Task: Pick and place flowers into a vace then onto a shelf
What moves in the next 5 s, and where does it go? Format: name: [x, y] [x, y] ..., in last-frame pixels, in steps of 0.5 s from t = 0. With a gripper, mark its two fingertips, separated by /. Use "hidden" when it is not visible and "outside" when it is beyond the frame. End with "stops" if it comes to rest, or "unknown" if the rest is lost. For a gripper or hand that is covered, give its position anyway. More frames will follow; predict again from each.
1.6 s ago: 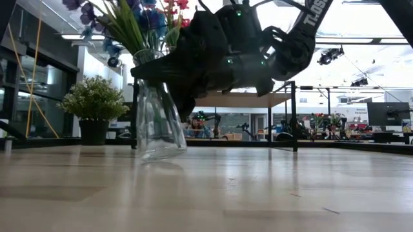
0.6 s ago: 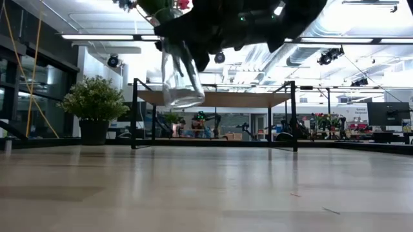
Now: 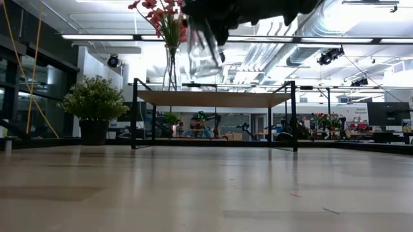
glass vase with blue and purple flowers: [201, 23] [220, 17] [238, 11] [251, 9] [252, 15] [249, 23] [247, 32] [244, 40] [244, 45] [245, 48] [246, 49]
right gripper: [182, 10]/[183, 23] [203, 6]/[204, 15] [225, 2]/[225, 8] [238, 5]/[240, 8] [240, 18]/[243, 20] [240, 31]/[244, 33] [237, 42]/[241, 44] [234, 54]/[238, 55] [233, 60]/[237, 61] stops

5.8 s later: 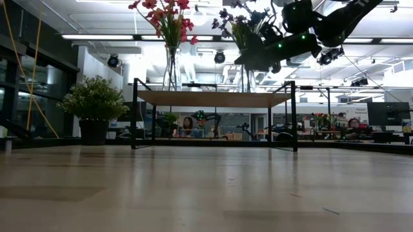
left gripper: outside outside outside outside outside outside outside outside outside [103, 0]/[119, 33] [102, 10]/[115, 39]
right gripper: [234, 62]/[239, 65] [240, 57]/[245, 62] [247, 53]/[253, 59] [264, 46]/[270, 52] [280, 39]/[288, 45] [298, 32]/[306, 36] [322, 20]/[329, 22] [346, 8]/[351, 8] [362, 1]/[363, 3] [365, 0]/[359, 11] [350, 11]/[346, 24]

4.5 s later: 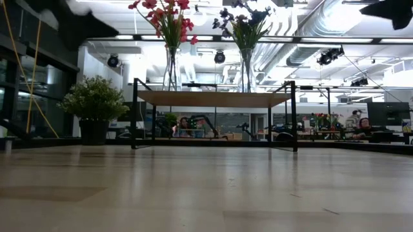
left gripper: [103, 0]/[119, 33] [102, 10]/[115, 39] [101, 20]/[112, 46] [101, 31]/[109, 53] [105, 46]/[111, 66] [106, 51]/[112, 68] [103, 48]/[109, 63] [99, 49]/[108, 65] stops
right gripper: [365, 0]/[359, 11] [350, 11]/[346, 24] [335, 23]/[333, 37] [322, 33]/[321, 49] [319, 38]/[317, 53] [317, 44]/[315, 59] [316, 48]/[314, 63] stops

